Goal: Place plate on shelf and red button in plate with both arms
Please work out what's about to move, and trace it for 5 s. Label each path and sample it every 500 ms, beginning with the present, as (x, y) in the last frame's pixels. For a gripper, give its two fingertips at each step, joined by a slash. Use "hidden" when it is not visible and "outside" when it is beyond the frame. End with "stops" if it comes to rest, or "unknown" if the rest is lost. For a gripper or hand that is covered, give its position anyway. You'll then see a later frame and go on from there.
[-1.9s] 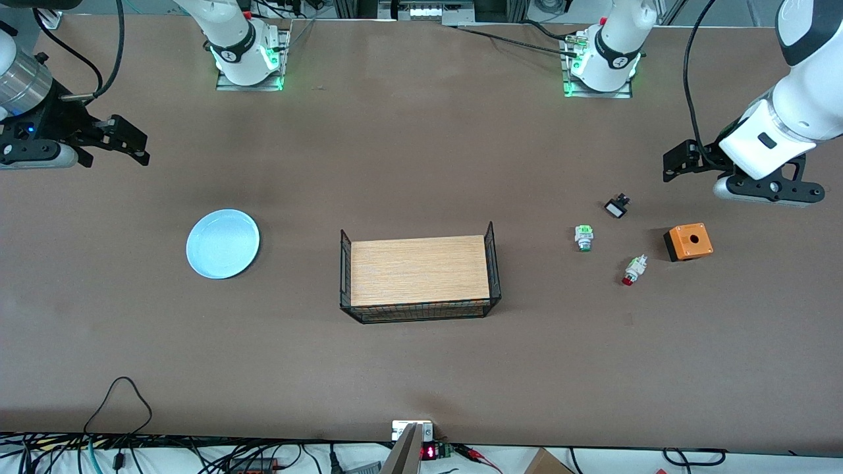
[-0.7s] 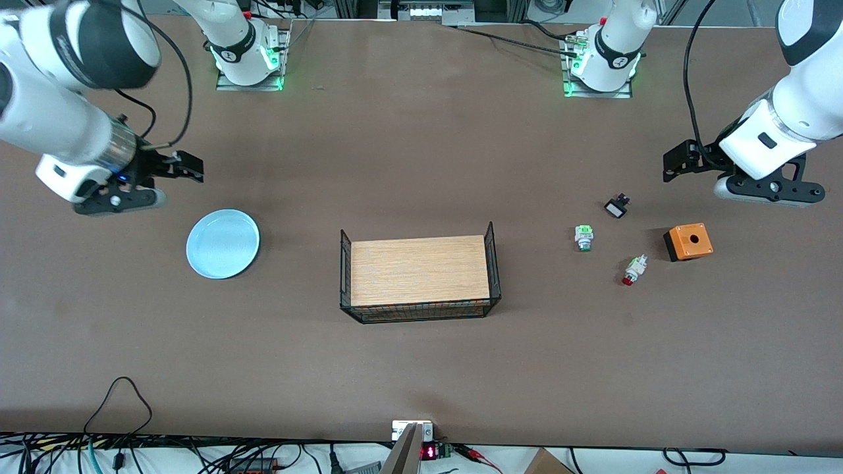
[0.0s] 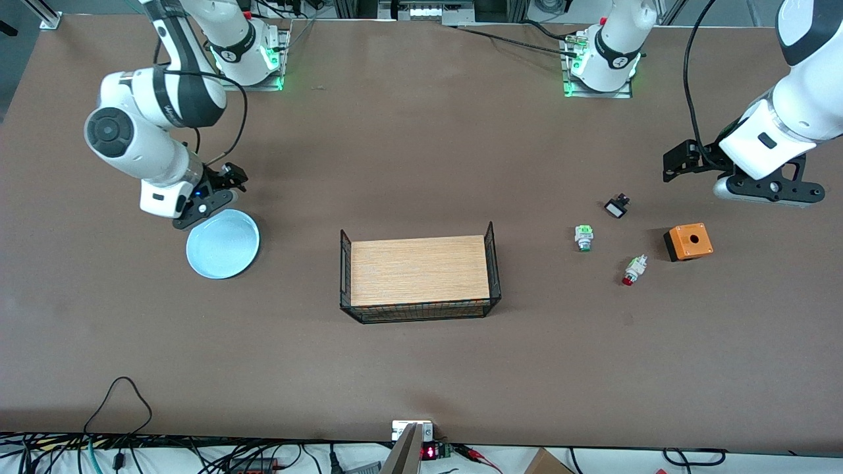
light blue plate: (223, 244) (223, 244) (223, 244) (223, 244) (223, 246) (223, 258) (223, 269) (245, 269) (285, 261) (338, 251) (379, 245)
robot's right gripper: (207, 209)/(240, 190) (226, 223)/(255, 203) (240, 230)/(265, 212) (246, 230)/(261, 218) (252, 228)/(254, 226) (250, 231)/(251, 231) (241, 238)/(242, 238) (256, 235)/(257, 234) (288, 220)/(288, 219) (345, 206)/(345, 205) (384, 203)/(384, 202)

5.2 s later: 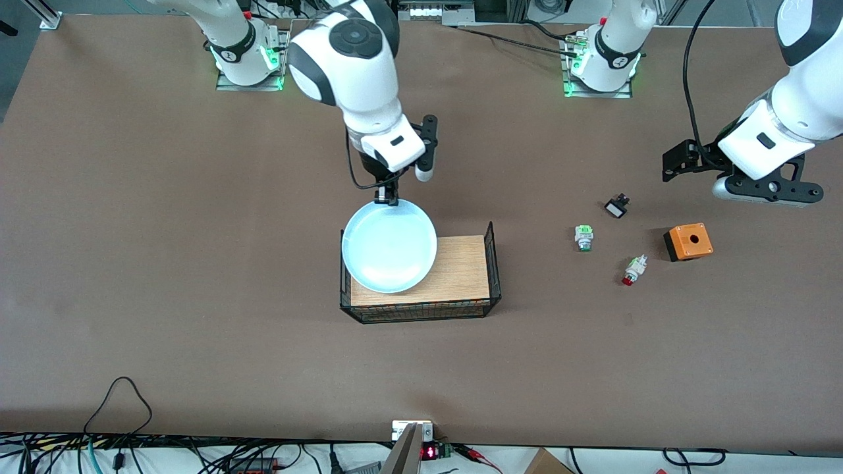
red push button: (635, 270) (635, 270) (635, 270) (635, 270) (635, 270) (635, 270) (635, 270) hidden hidden hidden (490, 236)
robot's left gripper: (665, 177)/(715, 183) (664, 176)/(715, 182) (664, 176)/(715, 182) (655, 184)/(703, 190) (644, 229)/(684, 247) (641, 264)/(672, 286) (628, 260)/(657, 283) (628, 261)/(644, 275) (633, 267)/(643, 275) (634, 253)/(646, 262) (529, 227)/(543, 235)
robot's right gripper: (393, 204)/(393, 203) (404, 211)/(404, 210) (409, 216)/(411, 207) (375, 235)/(392, 202) (281, 237)/(314, 202) (178, 234)/(224, 204) (118, 200)/(172, 185) (104, 170)/(158, 168) (94, 155)/(146, 155) (86, 155)/(138, 156) (89, 161)/(141, 162)

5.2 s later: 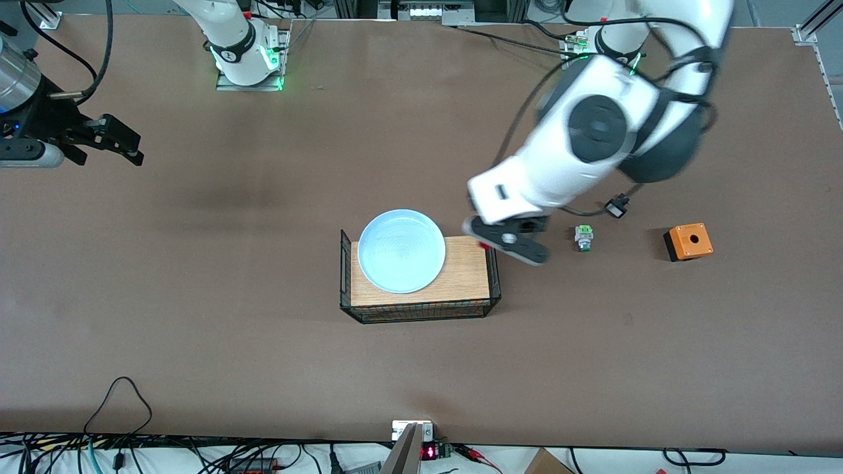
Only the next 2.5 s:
red push button: (490, 236) (425, 250) (410, 257) stops
robot's left gripper: (483, 219)/(498, 226) (411, 244)/(425, 250) (400, 244)/(422, 254) (434, 233)/(476, 246) (551, 222)/(604, 224) (667, 201)/(719, 205)
robot's right gripper: (87, 161)/(139, 161) (80, 159)/(133, 160) (74, 165)/(126, 167) (68, 163)/(121, 166) (78, 168)/(130, 170) (89, 168)/(141, 168)

